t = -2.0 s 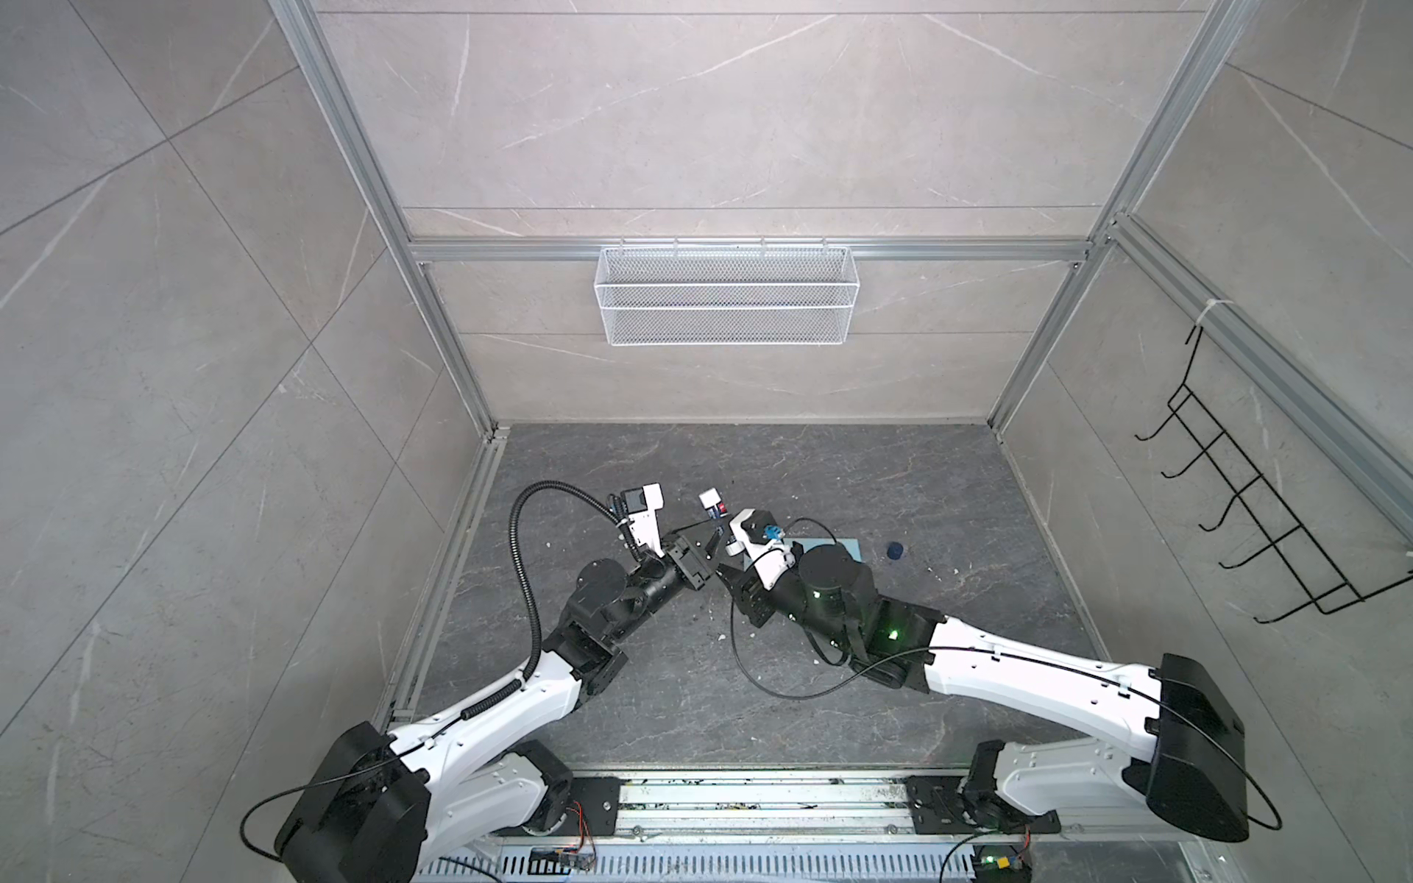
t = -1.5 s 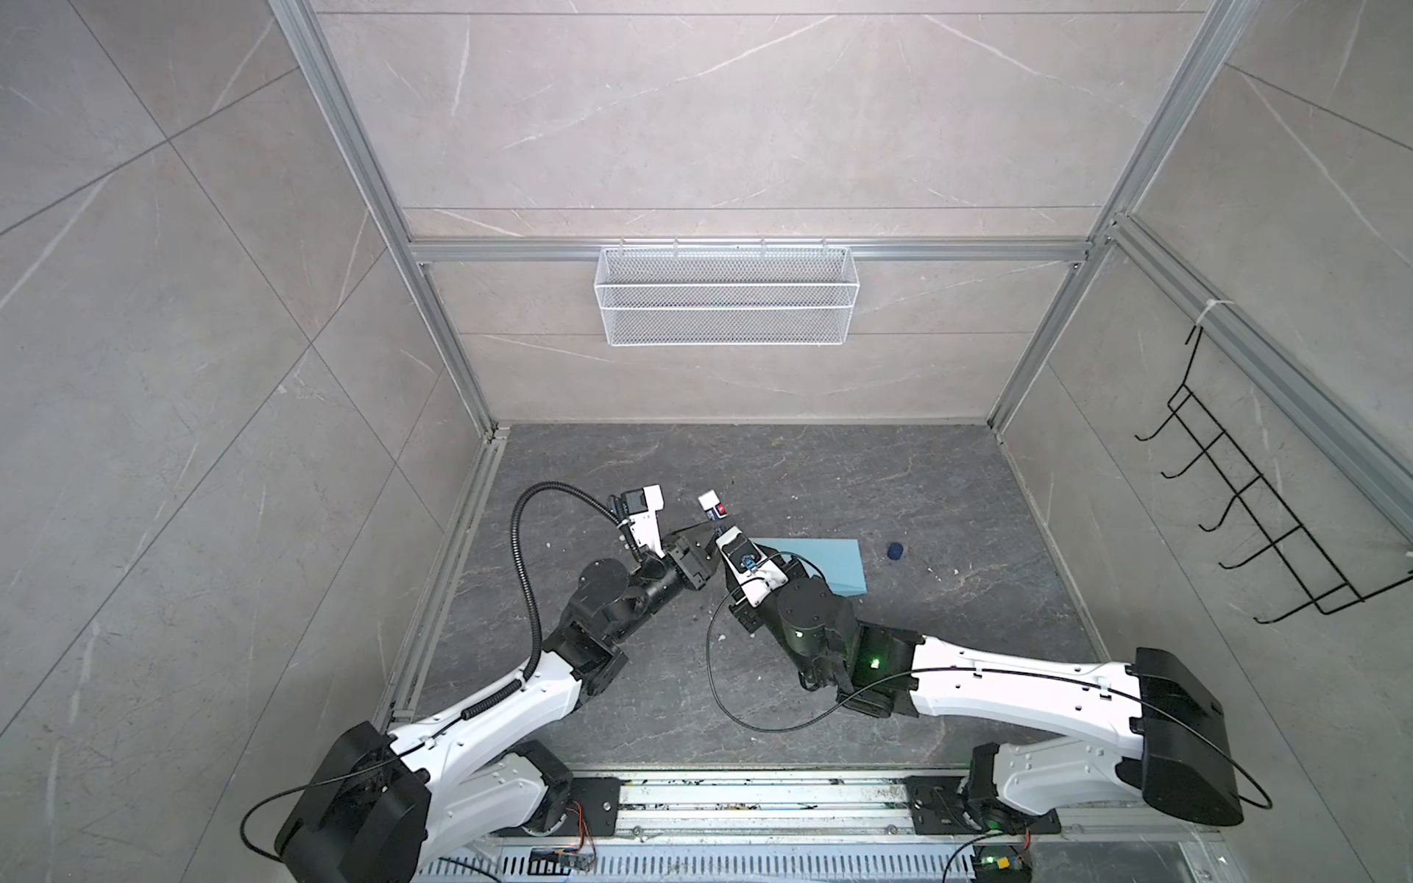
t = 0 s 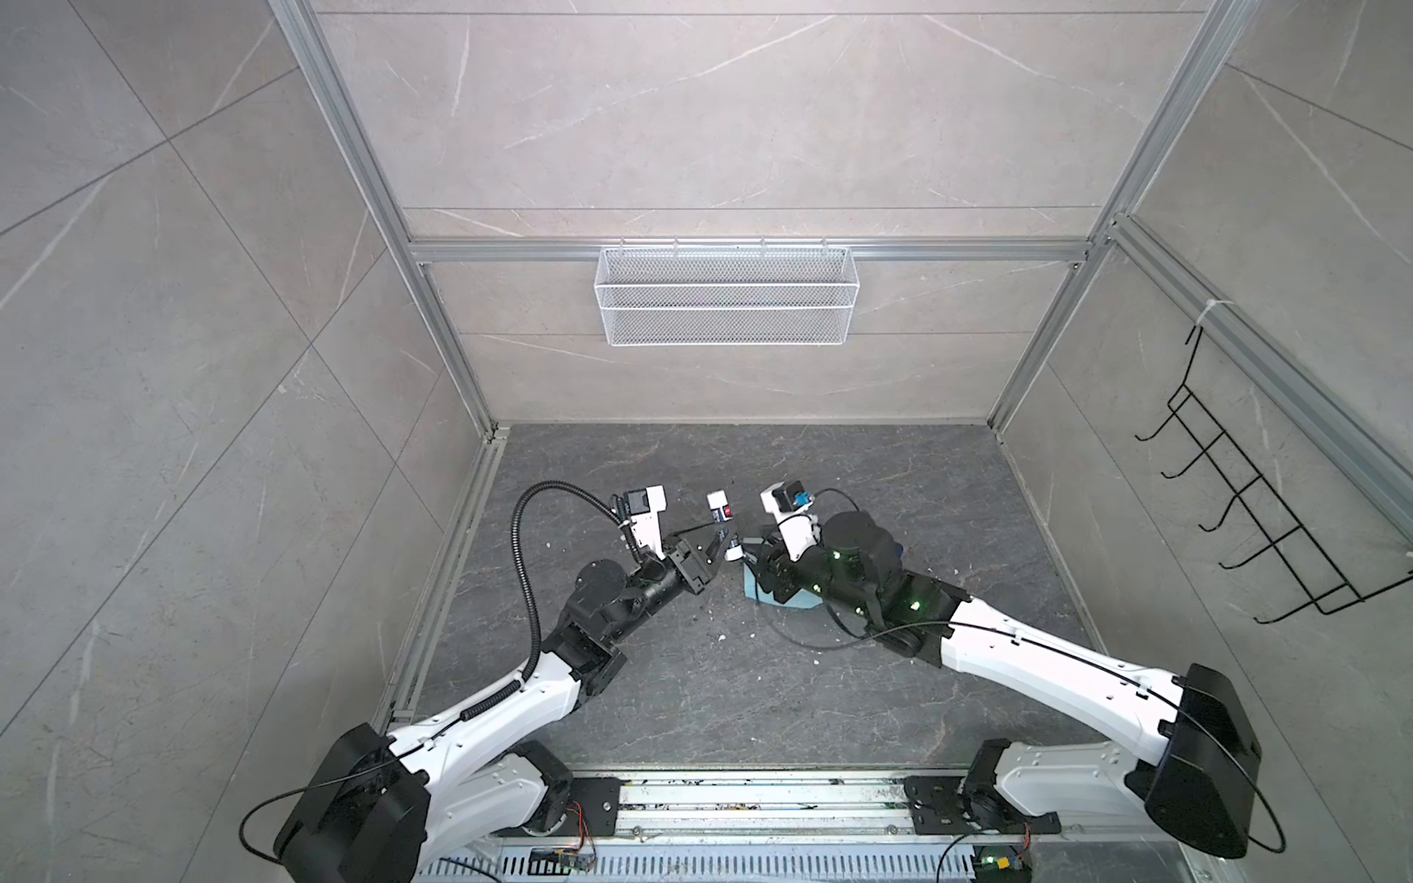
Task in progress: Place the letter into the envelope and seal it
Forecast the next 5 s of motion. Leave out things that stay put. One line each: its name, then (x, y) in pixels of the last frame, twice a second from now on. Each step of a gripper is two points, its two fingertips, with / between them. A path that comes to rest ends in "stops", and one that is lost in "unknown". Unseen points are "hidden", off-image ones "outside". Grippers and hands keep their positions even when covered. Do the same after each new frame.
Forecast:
left gripper: (715, 523)/(726, 528) (714, 523)/(725, 528) (713, 522)/(724, 526) (713, 520)/(724, 523) (713, 518)/(724, 521) (716, 518)/(728, 520) (725, 522)/(738, 525) (733, 530)/(745, 534) stops

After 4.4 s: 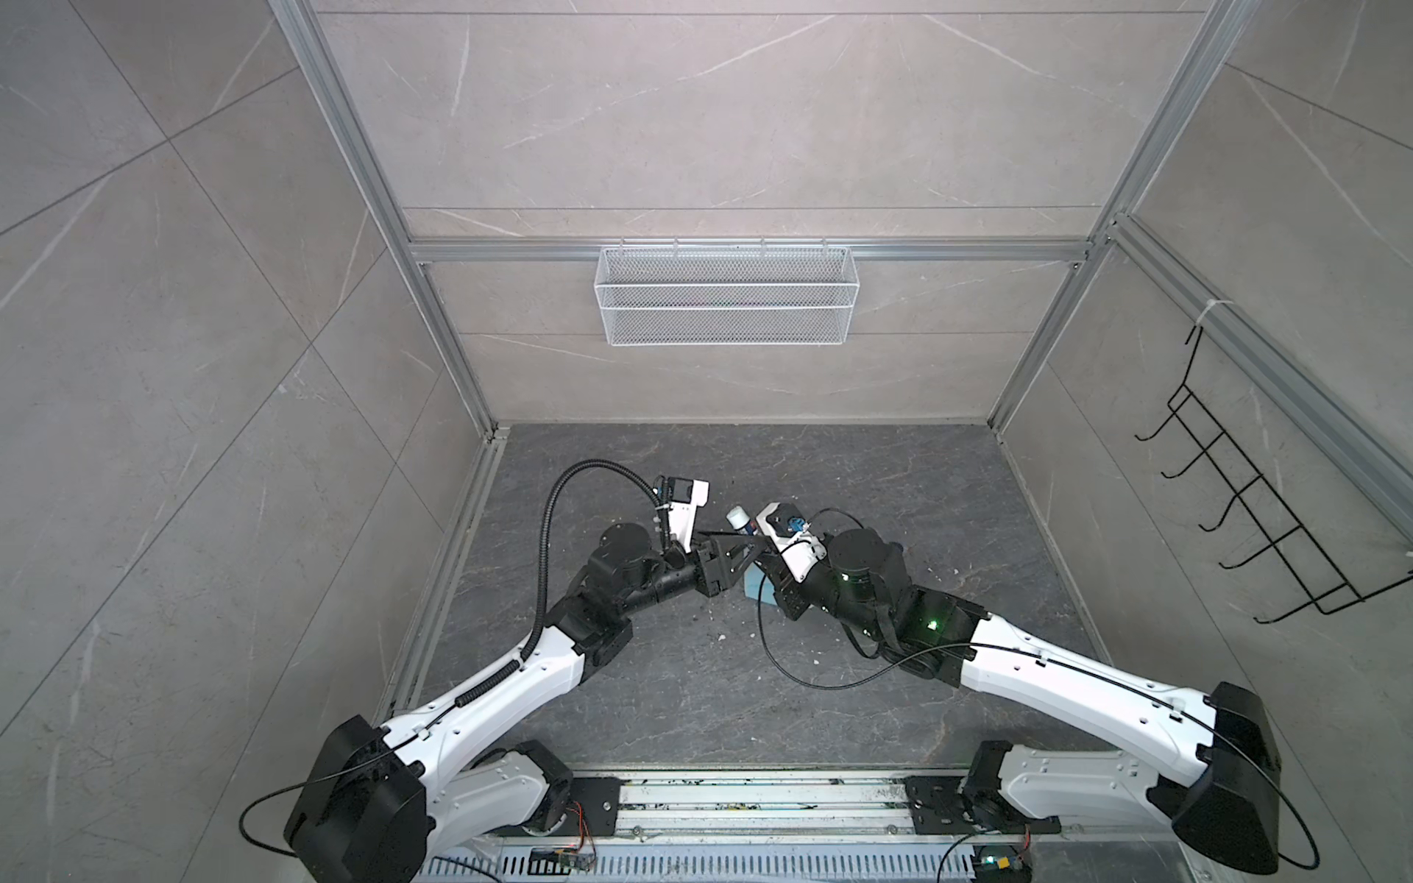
glue stick with white ends: (748, 532) (744, 534) (740, 535) (732, 535) (720, 528) (712, 522) (711, 520) (711, 518) (717, 520) stops
left gripper: (740, 534)/(753, 541) (736, 533)/(749, 541) (733, 533)/(744, 541) (725, 529)/(736, 537) (711, 524)/(722, 530) (704, 520)/(715, 527) (702, 518)/(713, 525) (701, 513)/(712, 521) (706, 512)/(717, 521) stops
right gripper: (746, 550)/(762, 539) (742, 555)/(757, 542) (738, 560)/(752, 545) (734, 566)/(748, 553) (728, 570)/(744, 555) (718, 563)/(736, 543) (716, 545)/(729, 534) (720, 542)/(732, 533) (731, 538)/(741, 528) (753, 530)/(762, 519) (731, 563)/(748, 541)

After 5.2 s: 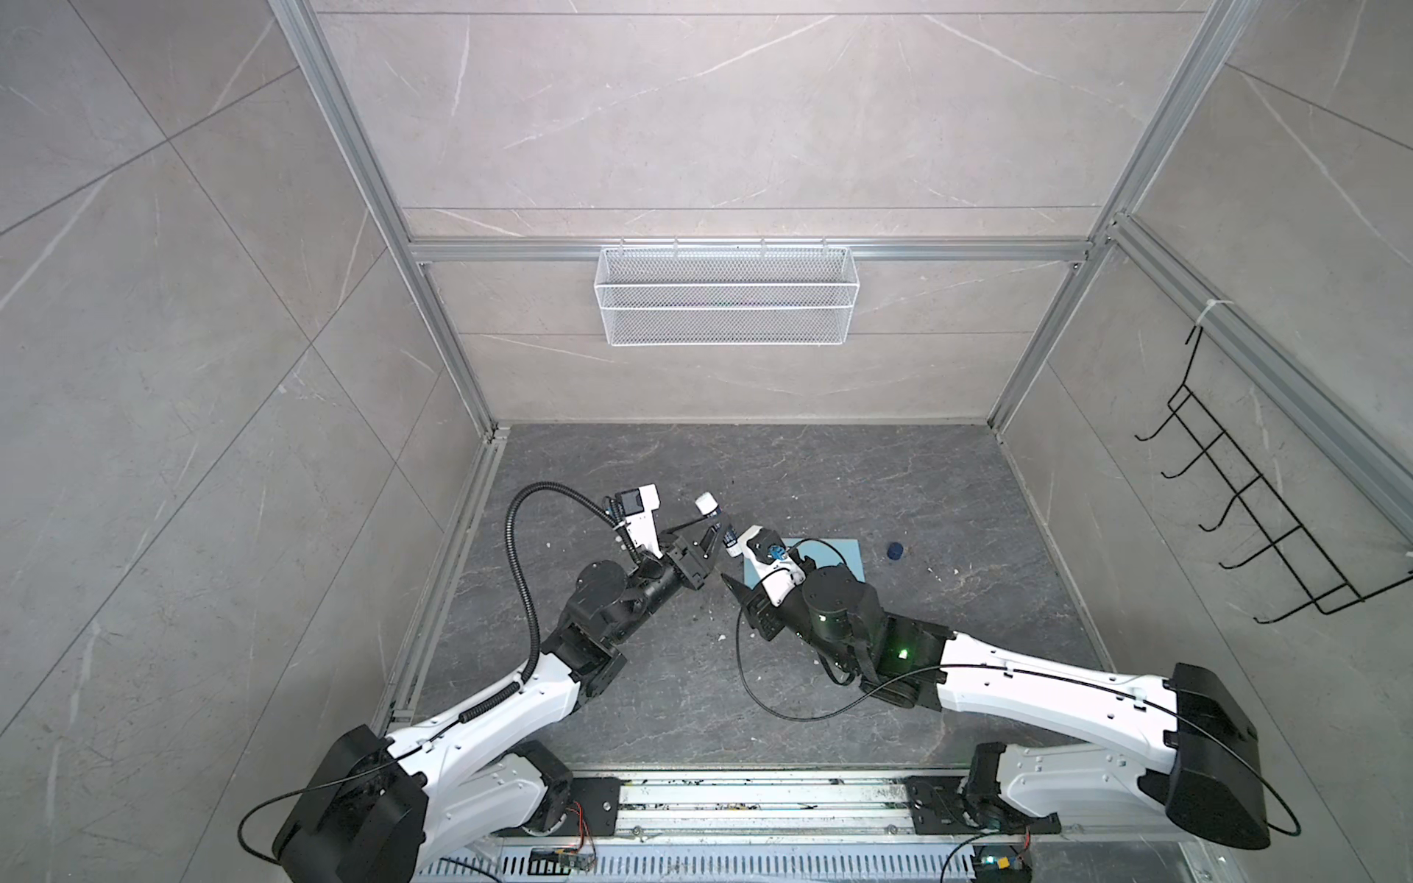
right gripper: (722, 576)/(742, 550) (724, 554)/(737, 541) (726, 545)/(737, 534) (732, 547)/(738, 534) (733, 551)/(745, 542) (717, 549)/(734, 538) (724, 549)/(736, 536) stops

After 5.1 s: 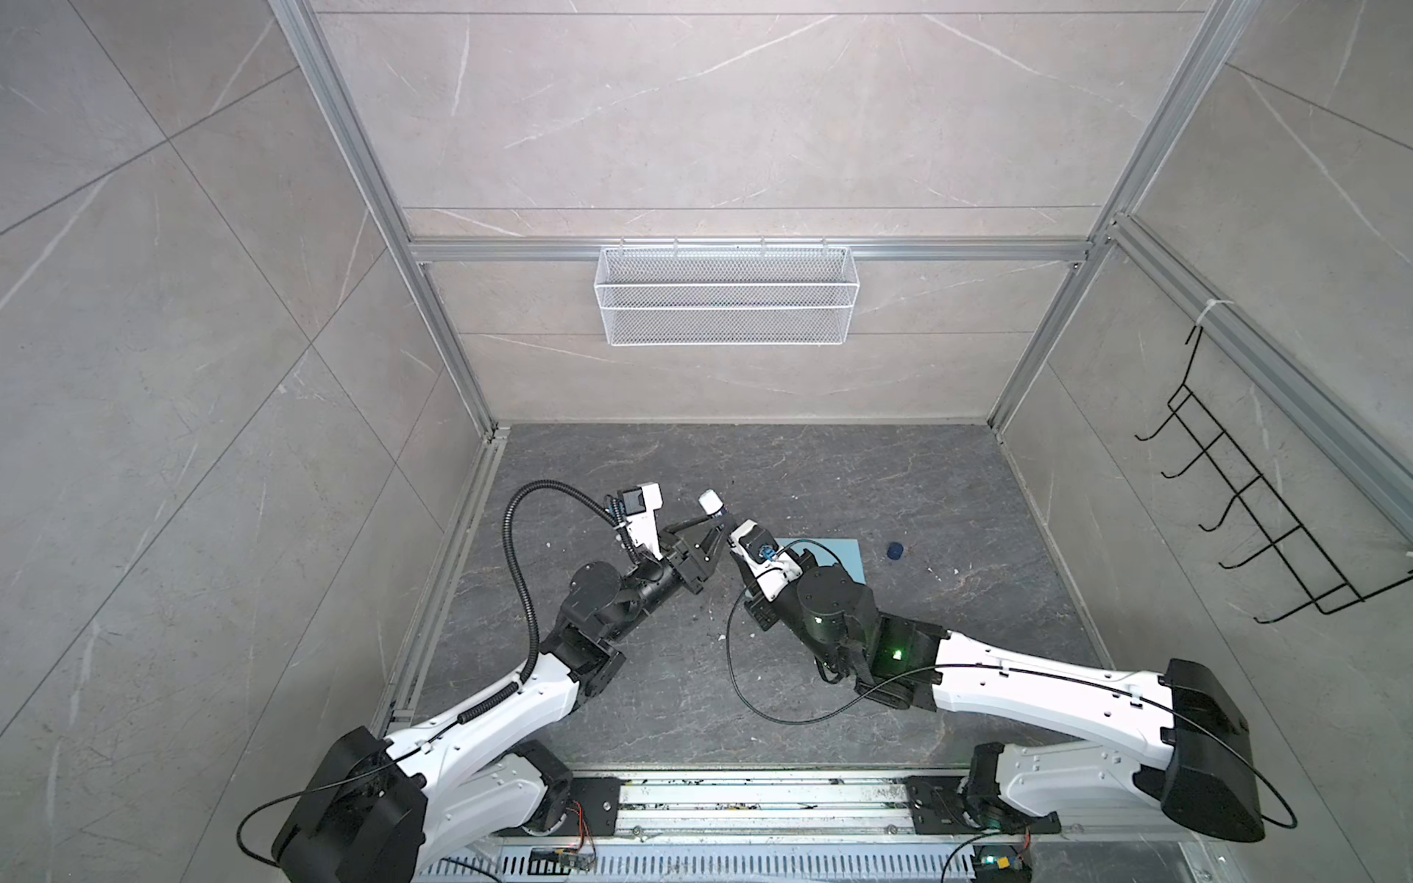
glue stick with white ends: (726, 525) (729, 521) (724, 521) (717, 524) (716, 528) (718, 528) (718, 527) (721, 525) (758, 517) (827, 534) (870, 555)
left gripper: (715, 517)/(726, 525) (718, 514)/(729, 523) (713, 515)/(724, 524) (706, 520)/(717, 528) (705, 525)/(715, 532) (706, 525)/(715, 532) (706, 525)/(716, 532) (707, 523)/(719, 534) (714, 514)/(726, 524) (746, 544)/(764, 551) (787, 575)/(804, 584)
right gripper: (729, 554)/(742, 541) (737, 552)/(751, 539) (738, 551)/(761, 533) (732, 551)/(766, 532) (718, 551)/(744, 536) (718, 545)/(738, 530) (717, 540)/(733, 526) (718, 536)/(731, 523) (755, 526)/(767, 517) (821, 548)/(835, 539) (862, 567)/(876, 558)

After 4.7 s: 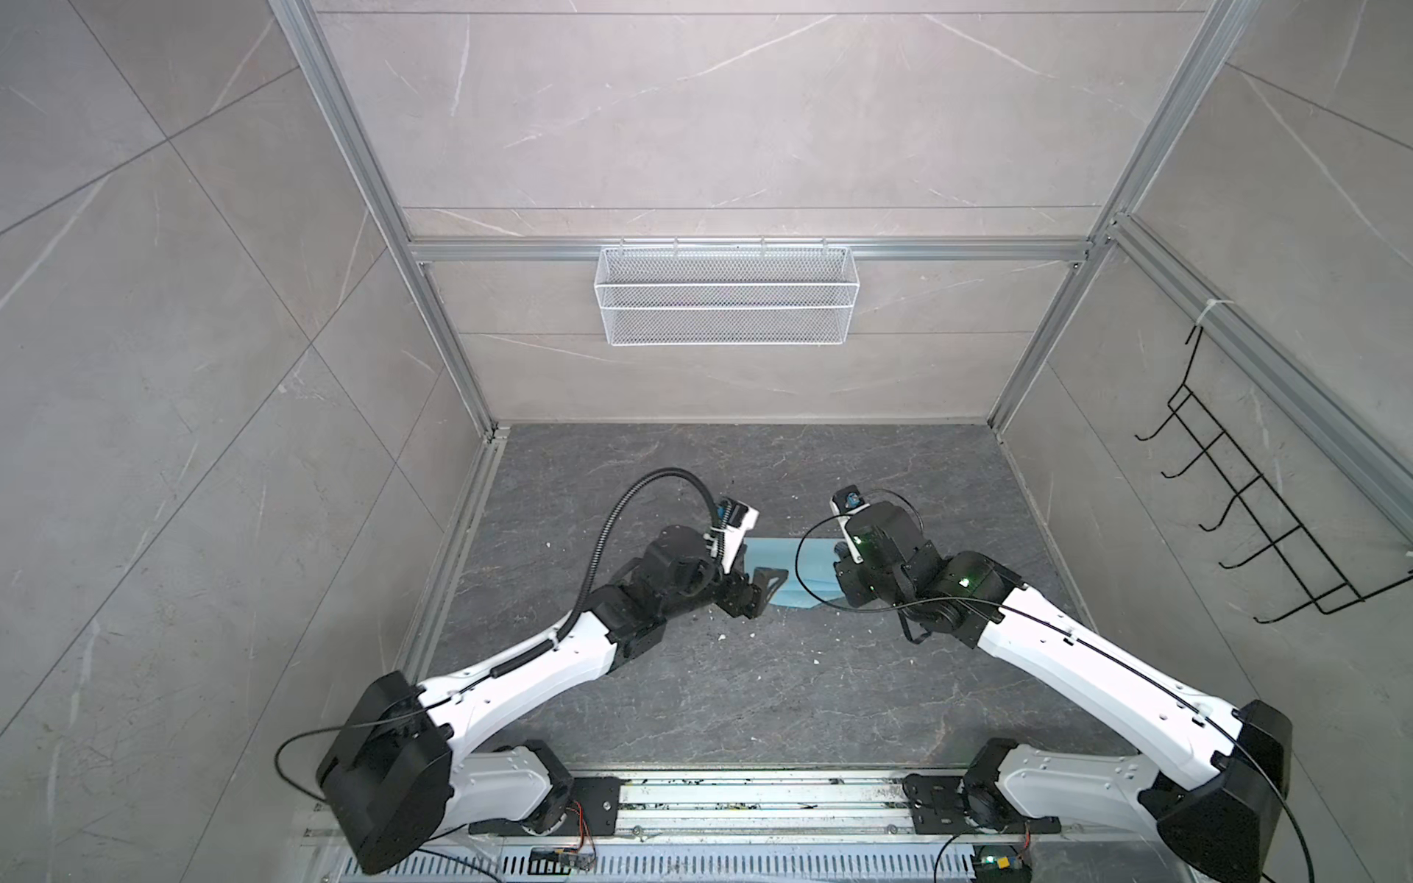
glue stick with white ends: (852, 552) (883, 557) (906, 562) (914, 563) (916, 565) (913, 572) (896, 577) (876, 582) (856, 586) (846, 587) (837, 583)
left gripper: (764, 570)/(786, 576) (803, 579)/(816, 590) (830, 588)/(834, 602) (844, 589)/(841, 603) (848, 587)/(846, 600) (837, 591)/(835, 604) (815, 590)/(815, 603) (790, 588)/(794, 600) (765, 585)/(773, 597) stops
right gripper: (843, 567)/(859, 558) (875, 567)/(888, 557) (901, 569)/(910, 556) (912, 572)/(916, 556) (914, 574)/(920, 558) (912, 579)/(921, 566) (895, 584)/(903, 571) (873, 589)/(881, 575) (852, 593)/(859, 580) (842, 594)/(848, 581) (832, 589)/(840, 577)

